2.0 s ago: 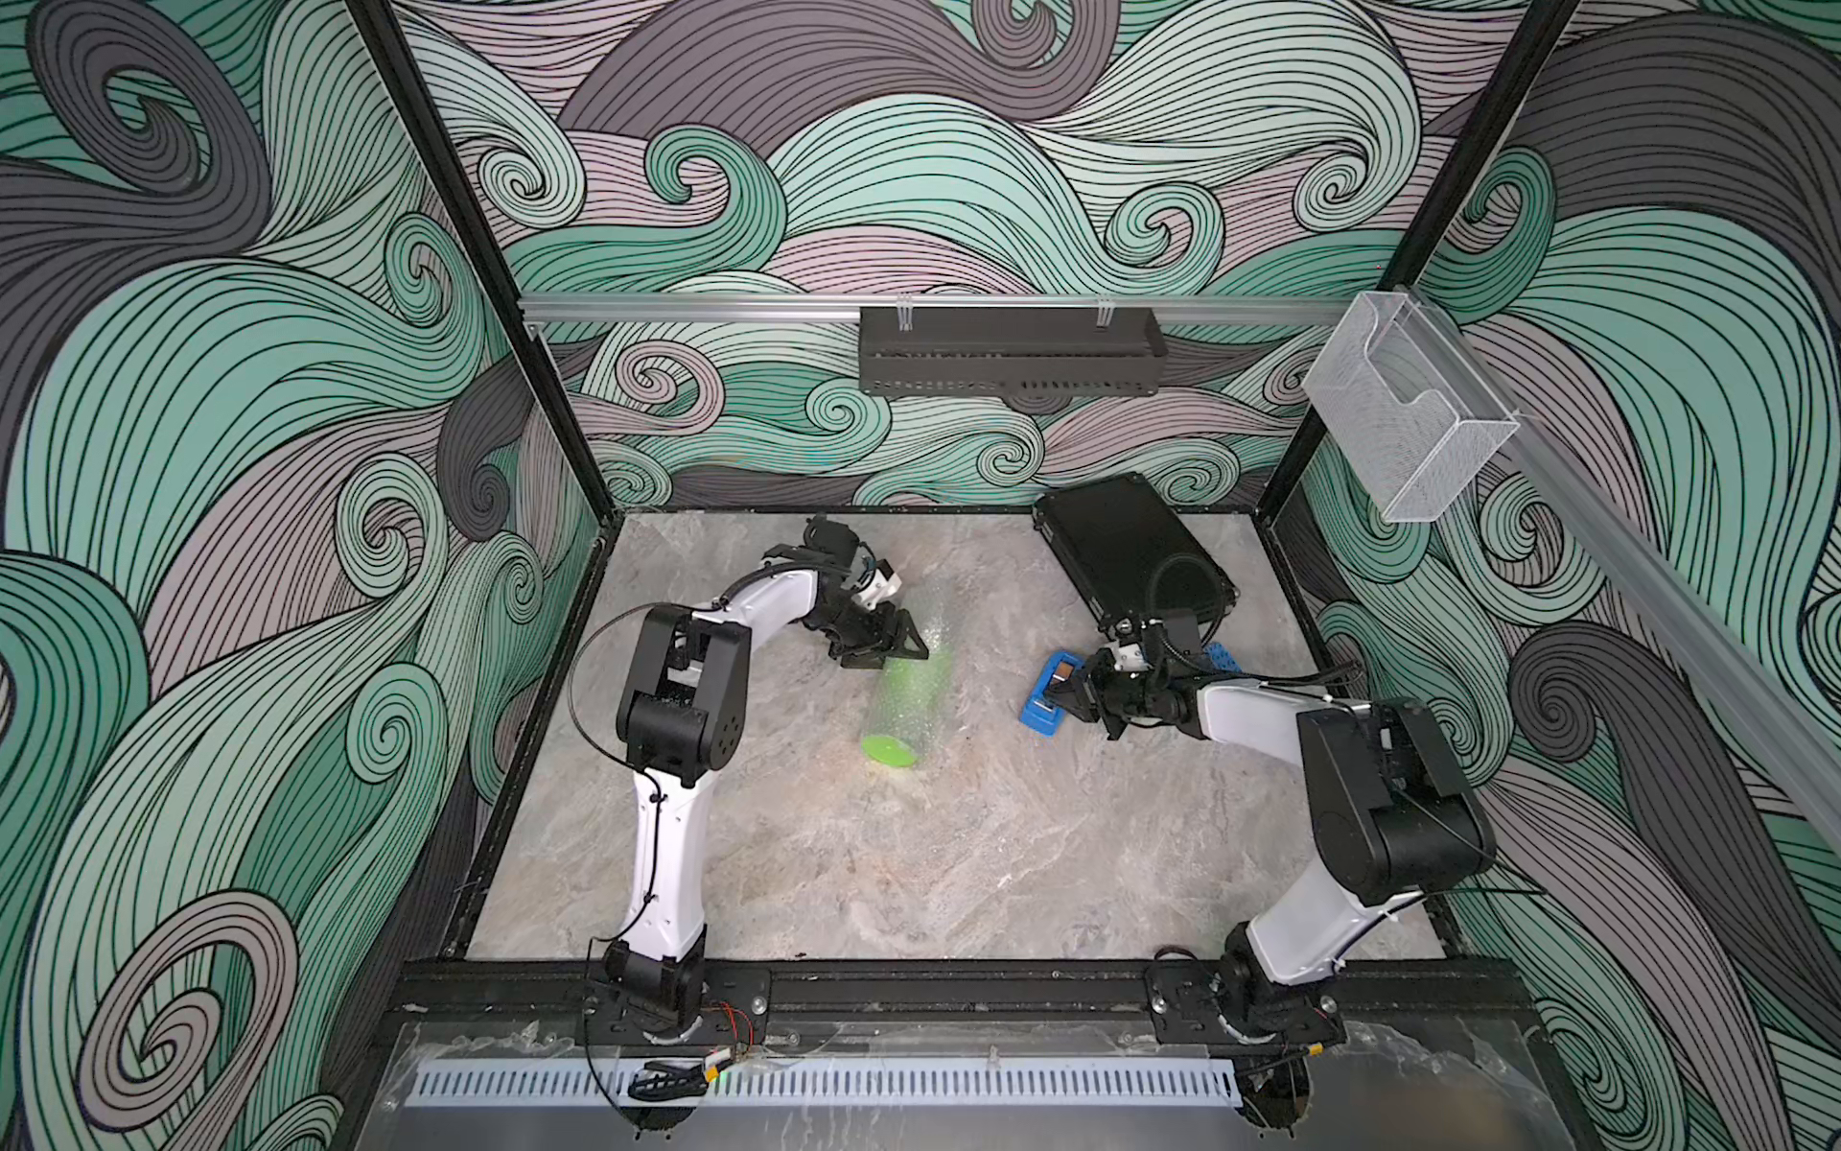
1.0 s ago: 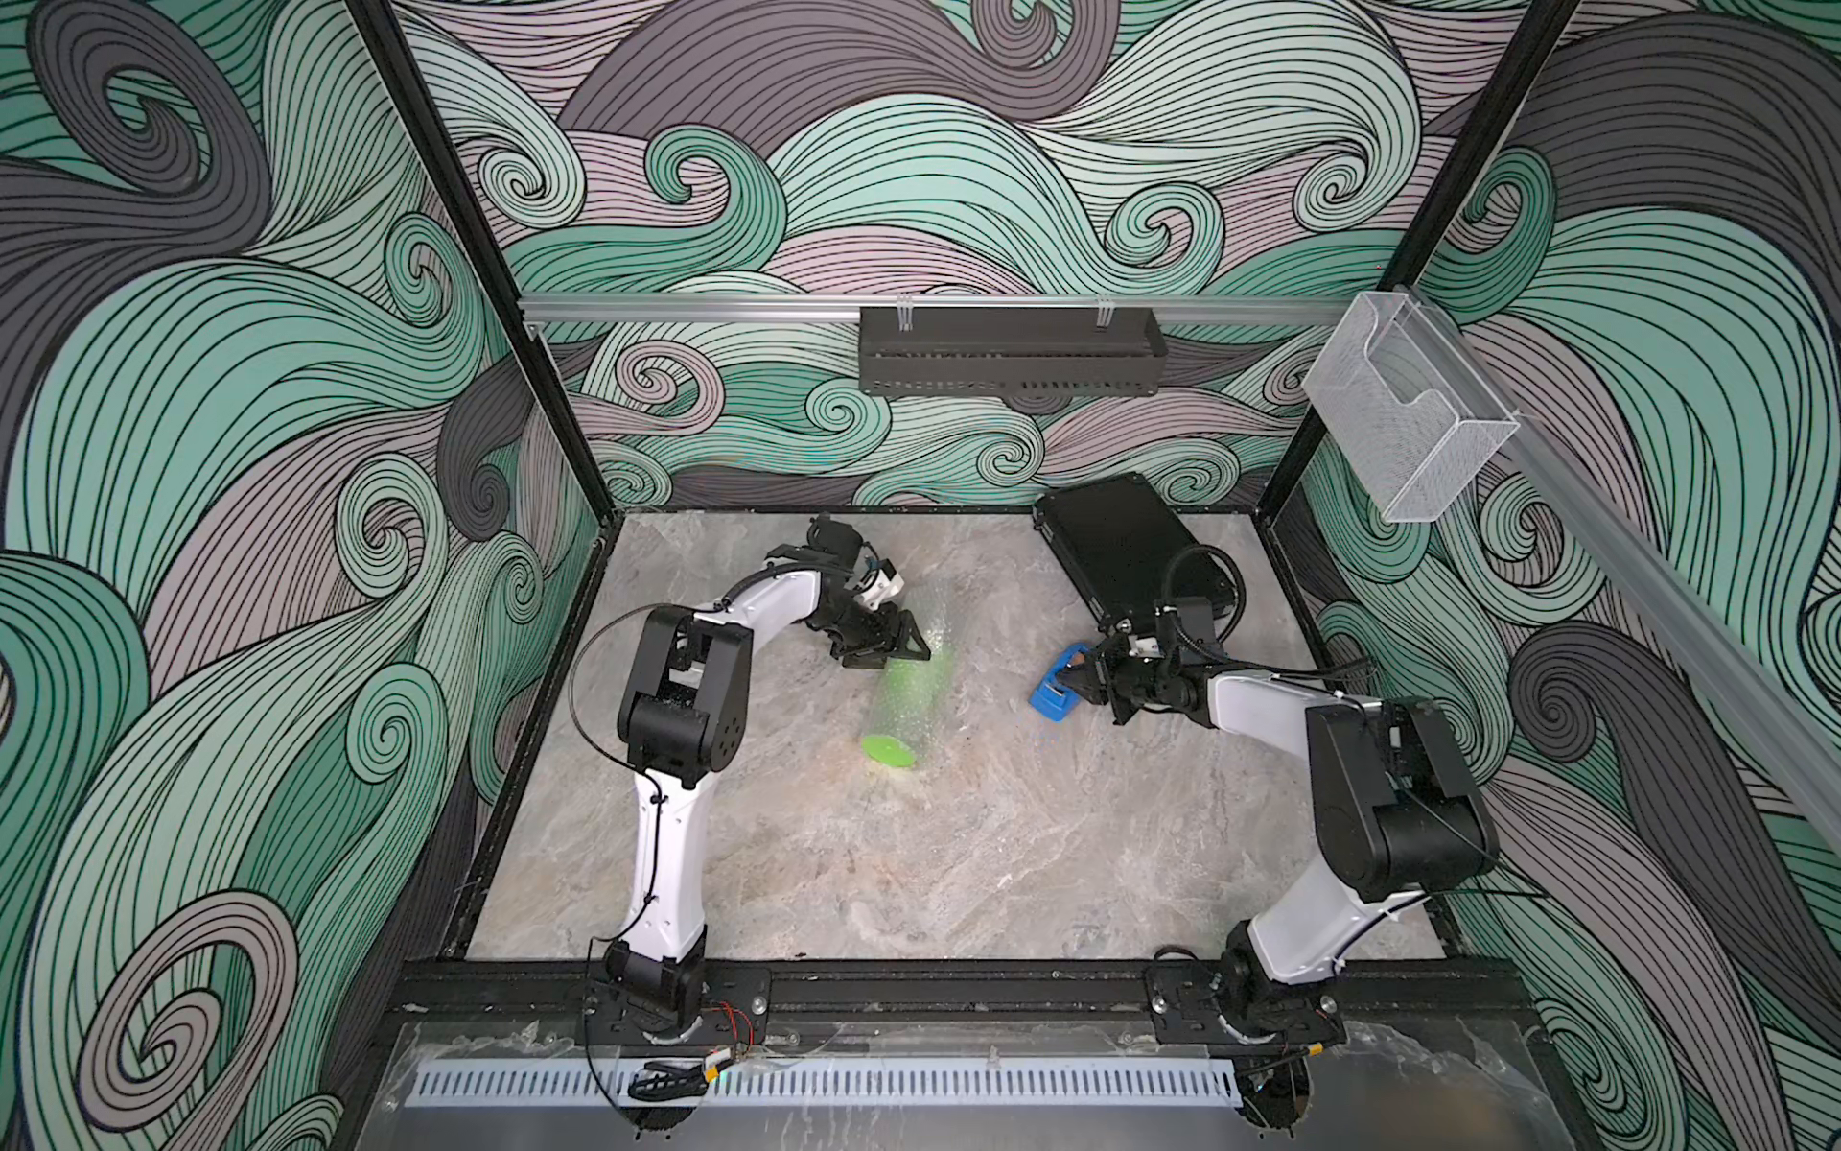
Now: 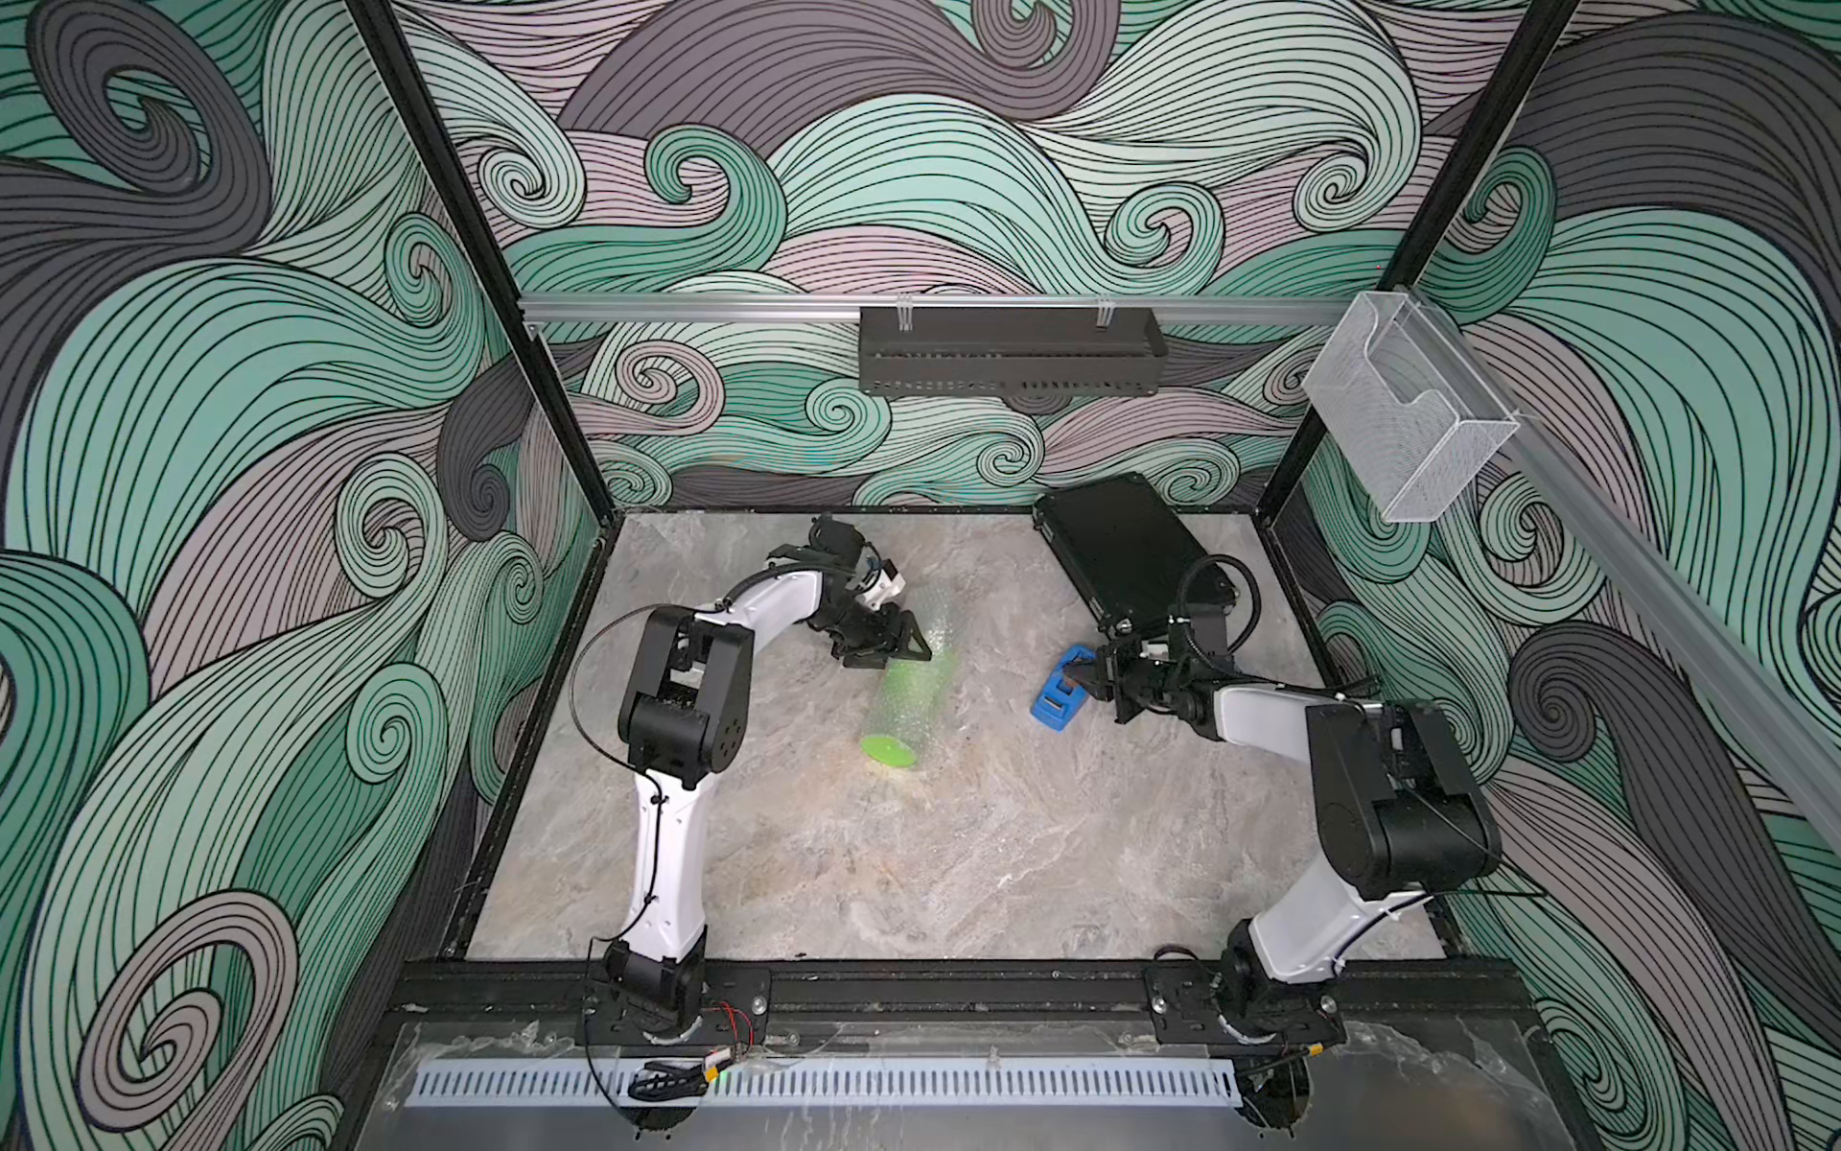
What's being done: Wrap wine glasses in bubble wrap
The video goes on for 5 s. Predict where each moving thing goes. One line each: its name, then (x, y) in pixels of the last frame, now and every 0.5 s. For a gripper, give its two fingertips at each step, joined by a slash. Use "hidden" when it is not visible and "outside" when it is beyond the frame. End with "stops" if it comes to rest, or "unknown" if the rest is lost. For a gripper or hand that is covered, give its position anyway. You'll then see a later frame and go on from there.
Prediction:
robot's right gripper: (1065, 667)/(1065, 668) (1065, 655)/(1065, 656) (1064, 651)/(1064, 652) (1056, 645)/(1056, 646) (1053, 643)/(1053, 644) (1050, 657)/(1050, 658) (1053, 646)/(1053, 647) (1050, 635)/(1050, 636) (1030, 710)/(1030, 711) (1029, 731)/(1029, 732) (1037, 742)/(1037, 743)

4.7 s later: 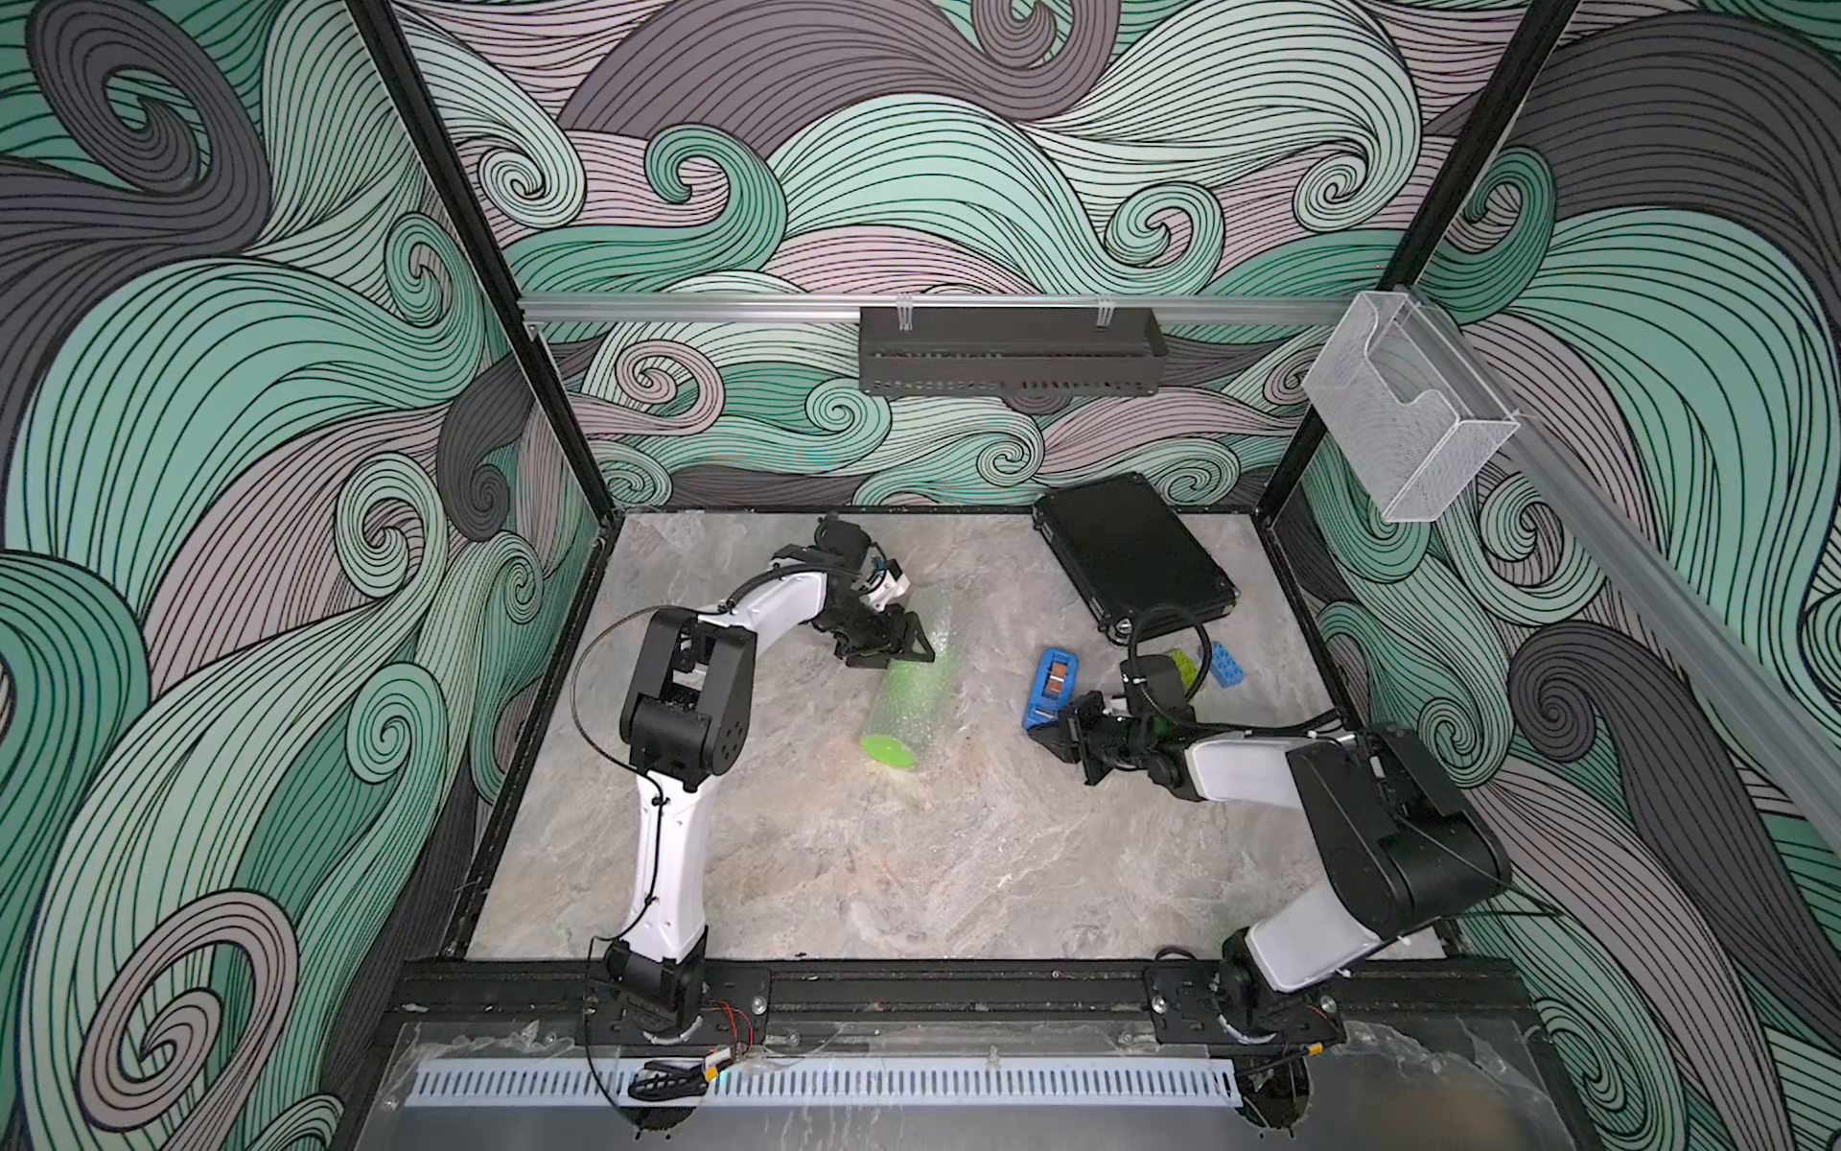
robot's right gripper: (1029, 732)/(1030, 733) (1040, 753)/(1040, 754) (1023, 691)/(1024, 692) (953, 682)/(954, 682) (940, 682)/(941, 682) stops

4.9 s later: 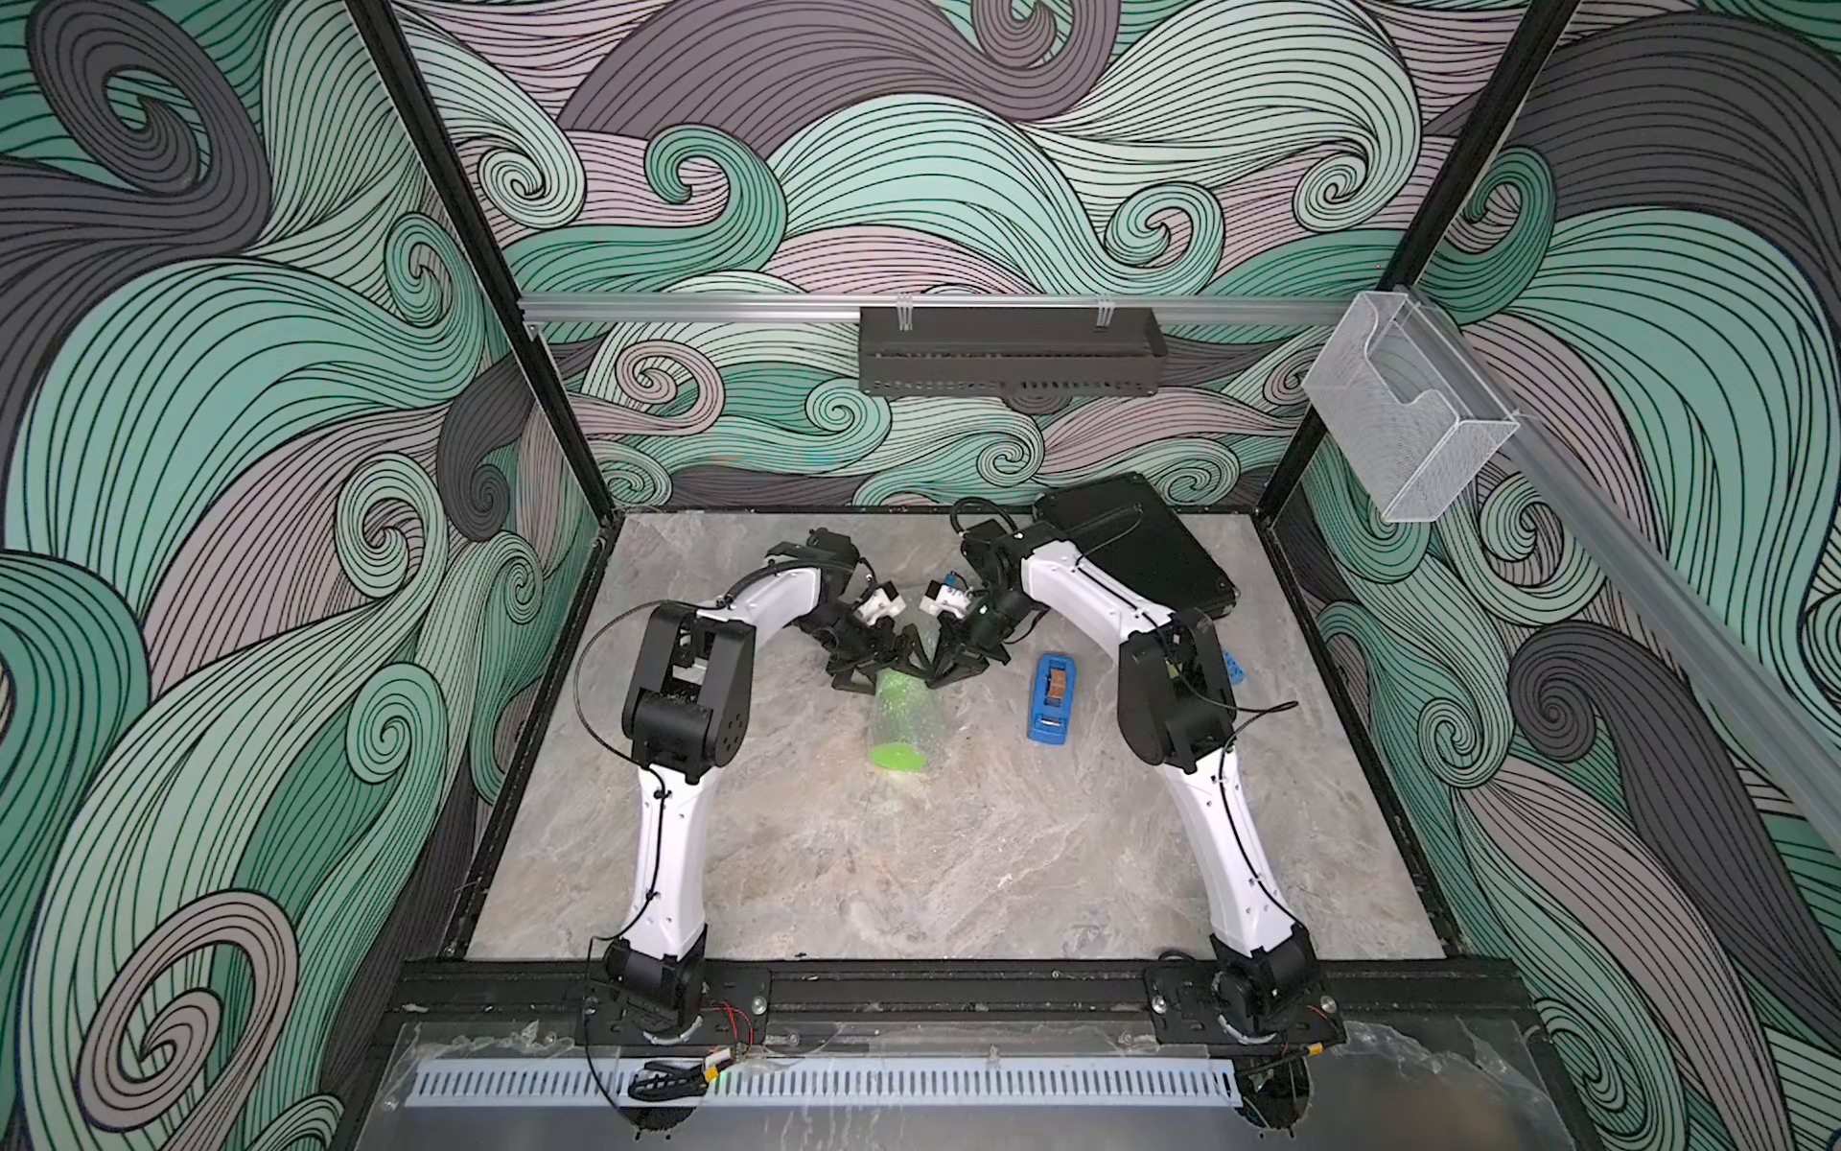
robot's left gripper: (887, 690)/(933, 675) (887, 690)/(927, 679) (891, 687)/(920, 679) (893, 688)/(922, 680) (893, 688)/(924, 680) (893, 688)/(924, 680) (893, 687)/(924, 679) (886, 684)/(932, 672) (866, 680)/(918, 673) (827, 690)/(866, 725) (819, 686)/(849, 719)
robot's right gripper: (930, 685)/(931, 685) (929, 686)/(930, 686) (928, 686)/(928, 687) (930, 686)/(939, 688) (955, 686)/(966, 688) (940, 681)/(942, 681) (940, 687)/(940, 687) (972, 687)/(980, 689) (946, 611)/(974, 621) (922, 607)/(944, 612) (925, 577)/(943, 577)

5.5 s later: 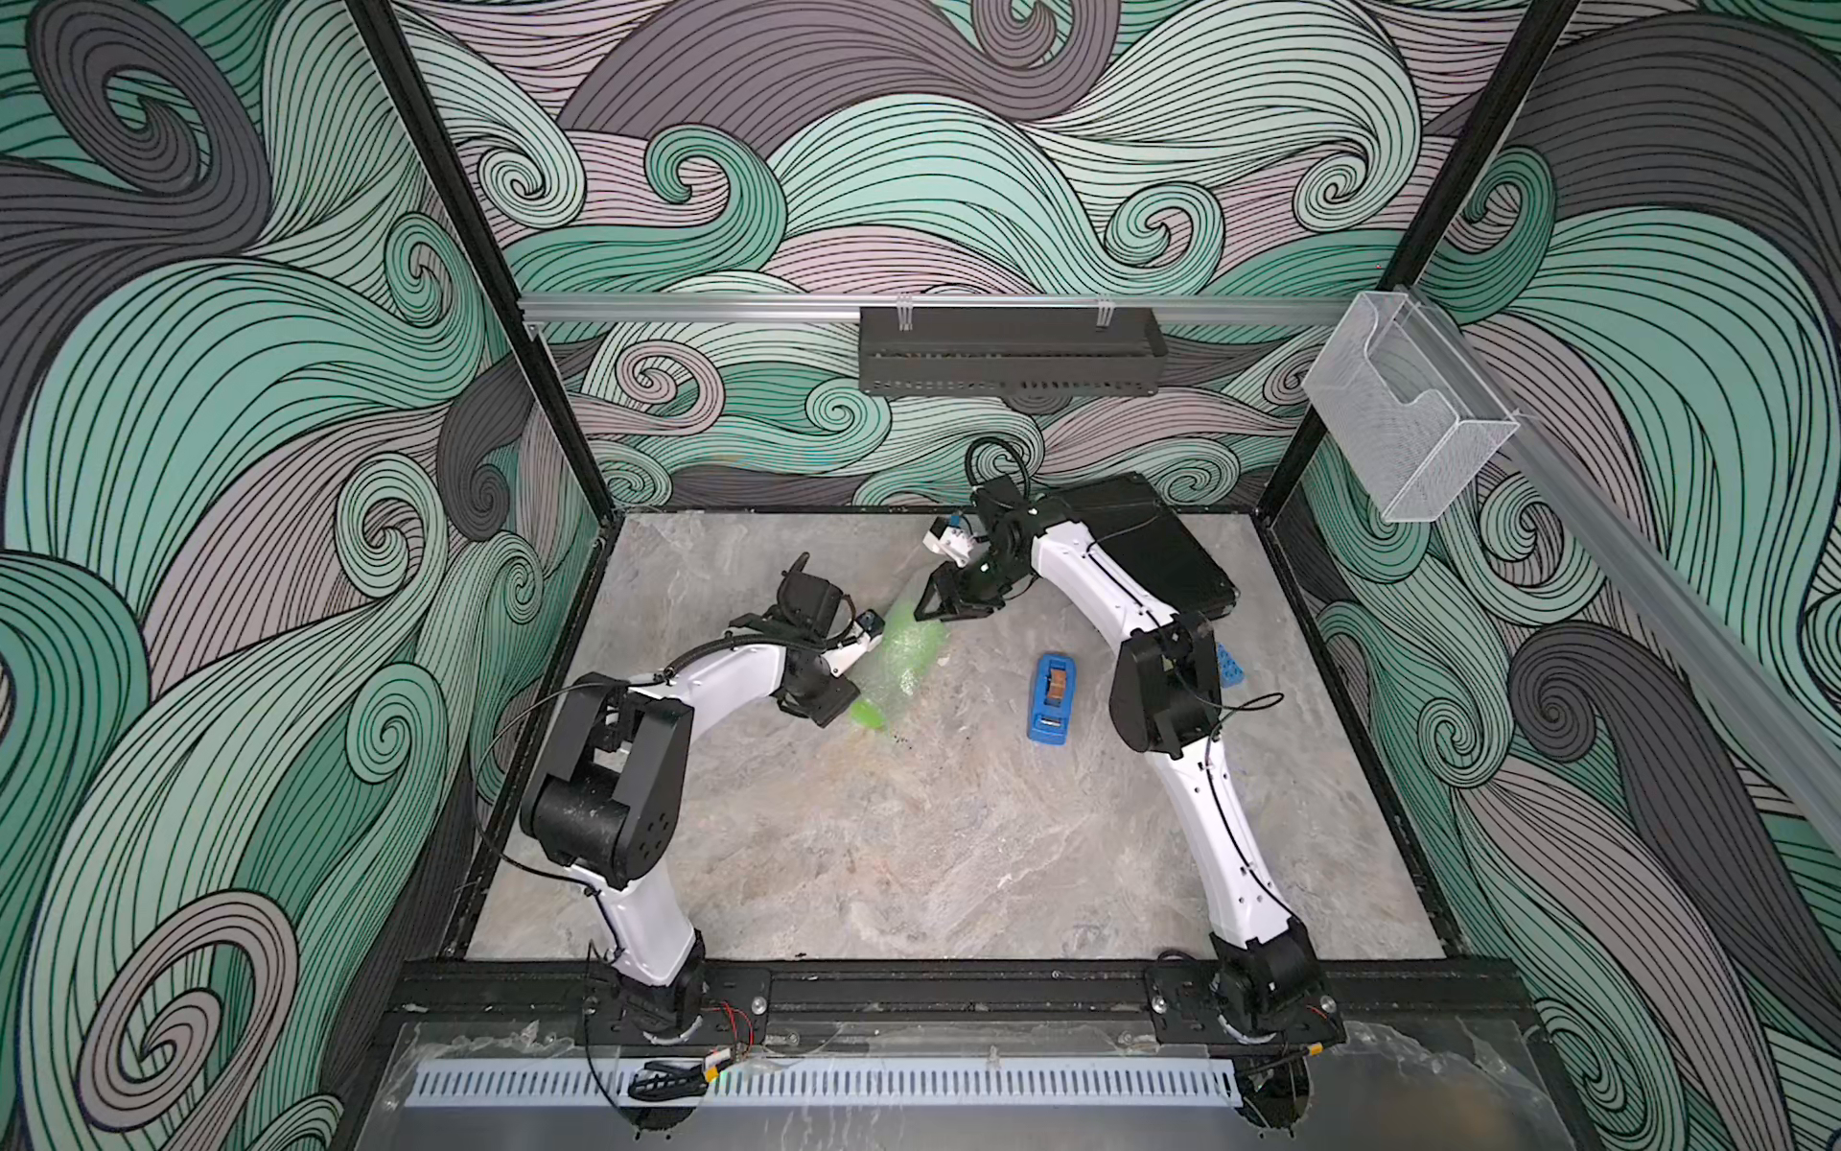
robot's left gripper: (818, 675)/(846, 705) (818, 676)/(842, 702) (813, 683)/(837, 708) (807, 690)/(830, 712) (802, 697)/(826, 719) (828, 669)/(853, 689) (824, 672)/(863, 698) (835, 667)/(875, 671) (851, 684)/(878, 682) (855, 693)/(870, 692) (864, 696)/(866, 695)
robot's right gripper: (917, 616)/(937, 617) (926, 619)/(936, 621) (922, 624)/(932, 628) (920, 628)/(925, 631) (920, 627)/(924, 629) (942, 661)/(955, 664) (998, 626)/(1014, 629) (992, 646)/(1006, 648) (969, 689)/(978, 693) (937, 657)/(944, 663) (944, 648)/(955, 656)

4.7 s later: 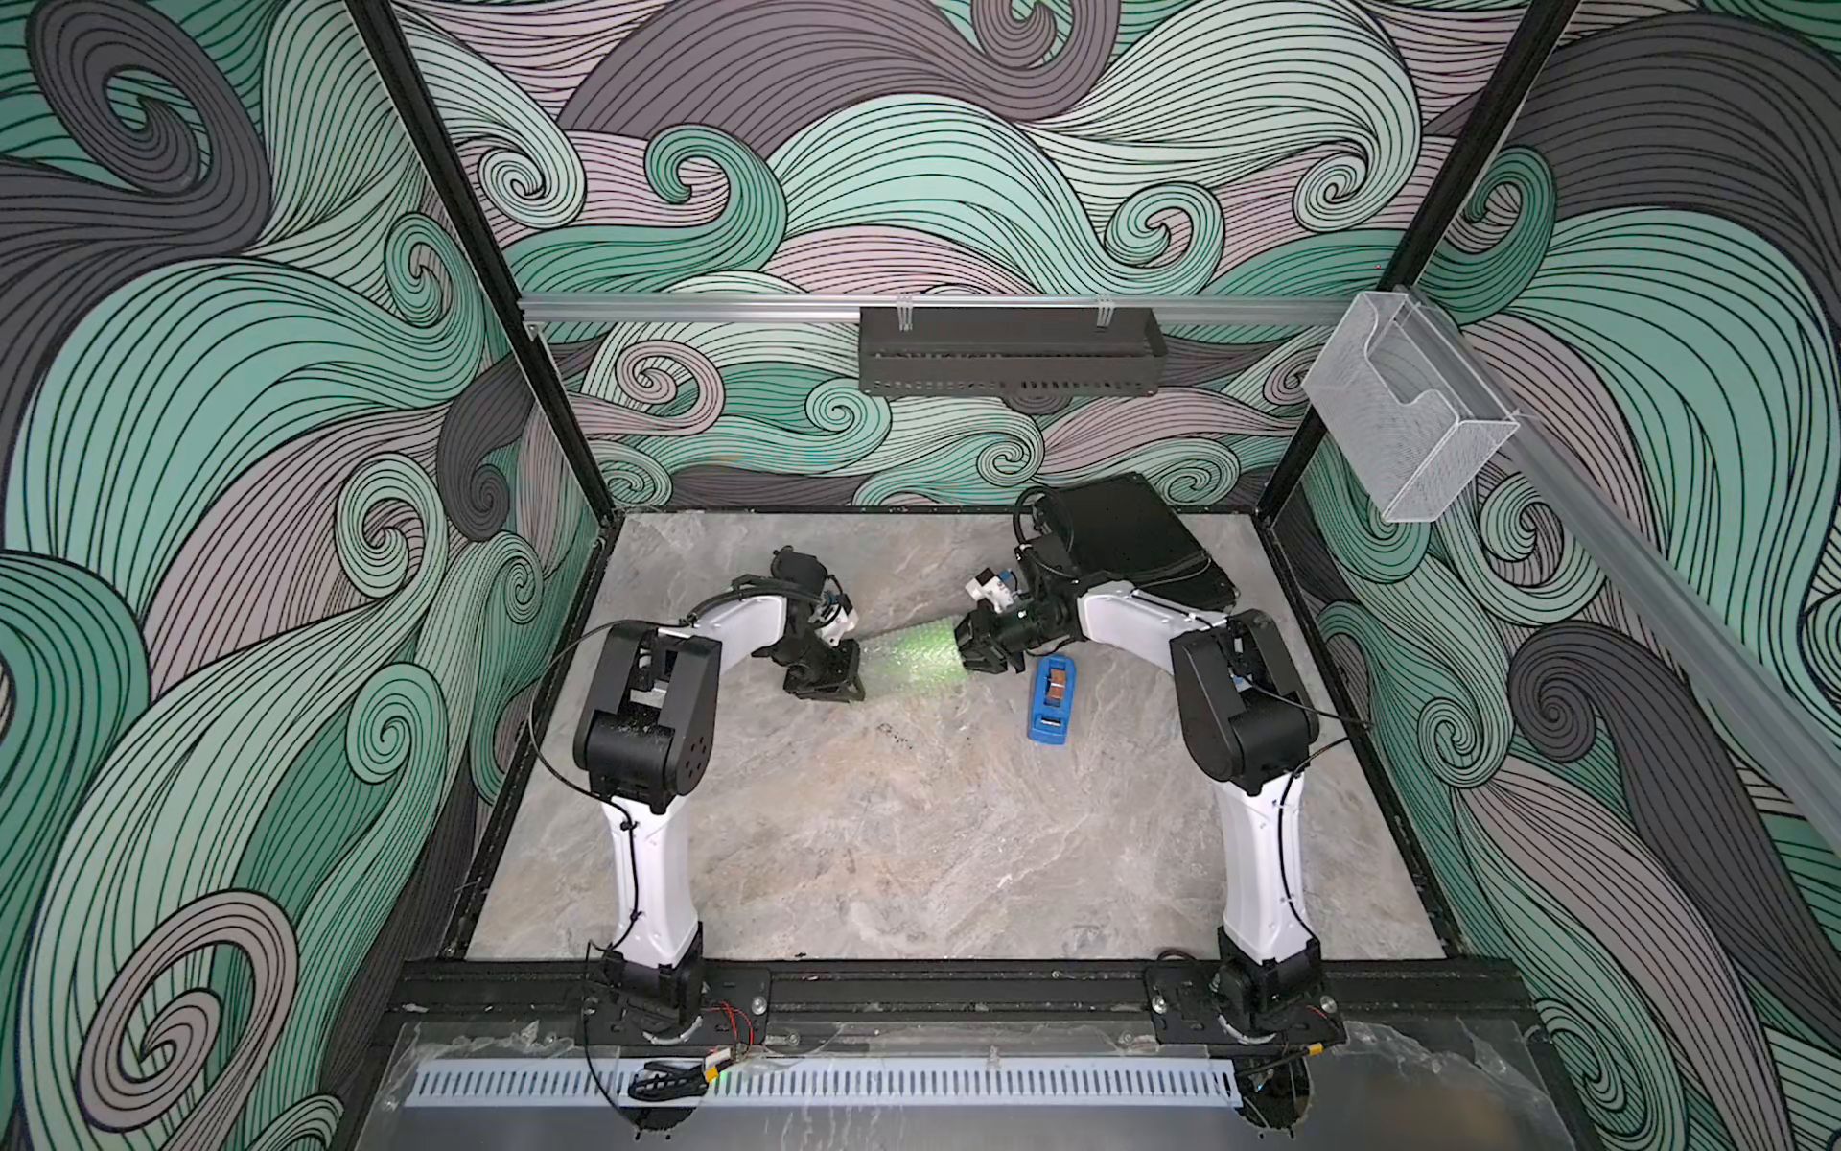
green wine glass in bubble wrap: (906, 659) (912, 656) (929, 650) (929, 647) (928, 646) (925, 650) (926, 653) (975, 593) (1055, 602) (1070, 602) (1071, 597)
robot's left gripper: (858, 697)/(865, 696) (867, 695)/(870, 694) (880, 699)/(882, 698) (890, 695)/(892, 695) (892, 696)/(894, 695) (889, 703)/(891, 702) (890, 702)/(900, 696) (876, 685)/(916, 672) (847, 679)/(894, 672) stops
robot's right gripper: (936, 654)/(946, 663) (955, 646)/(969, 655) (1052, 594)/(1064, 603) (990, 624)/(998, 634) (972, 630)/(983, 639) (965, 653)/(976, 655) (975, 651)/(975, 651) (1032, 581)/(1033, 581) (1121, 576)/(1122, 576) (1102, 583)/(1123, 580) (1098, 574)/(1127, 573)

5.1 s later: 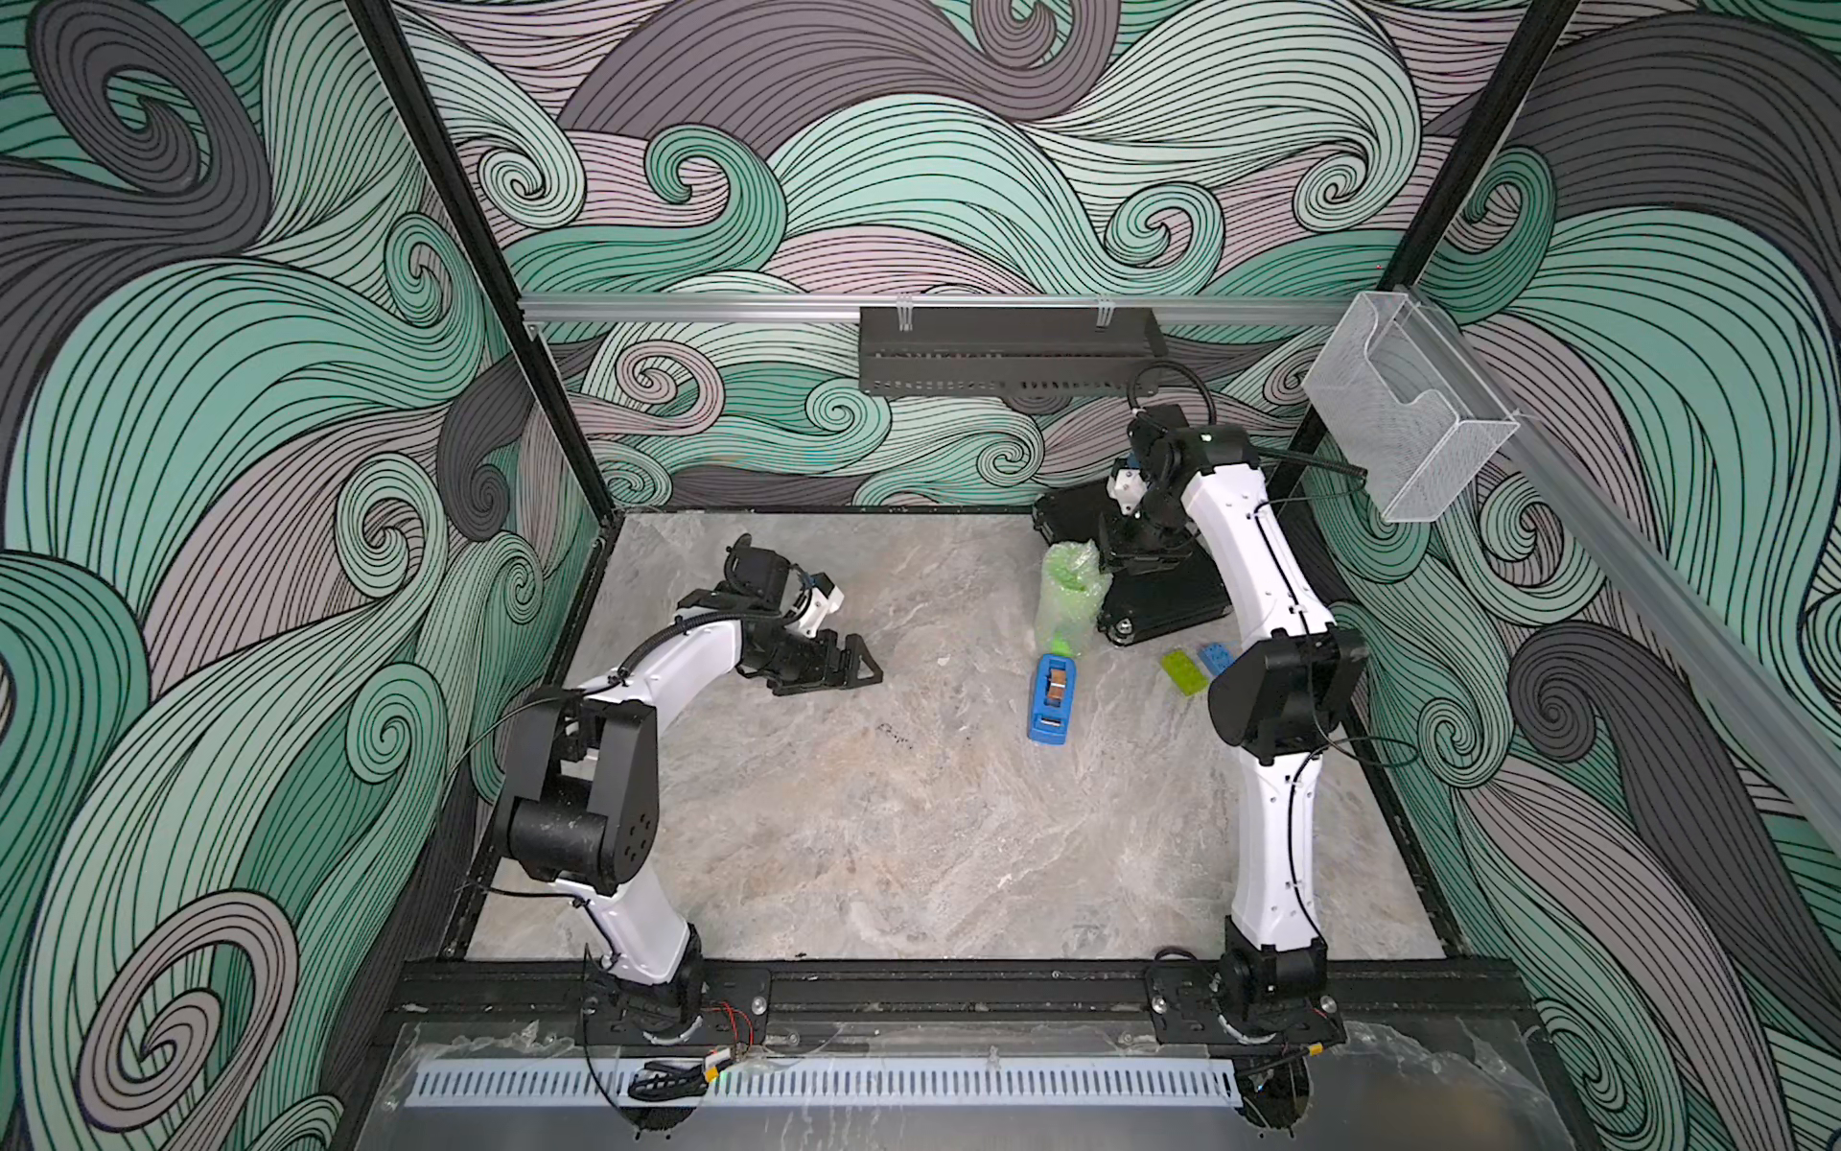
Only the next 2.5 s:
robot's left gripper: (832, 681)/(880, 675) (745, 639)/(807, 641) (702, 679)/(768, 684) (682, 670)/(750, 667) stops
robot's right gripper: (1103, 569)/(1132, 569) (1148, 536)/(1196, 543) (1160, 653)/(1227, 670) (1158, 666)/(1224, 675) (1152, 660)/(1218, 666) (1149, 658)/(1215, 663)

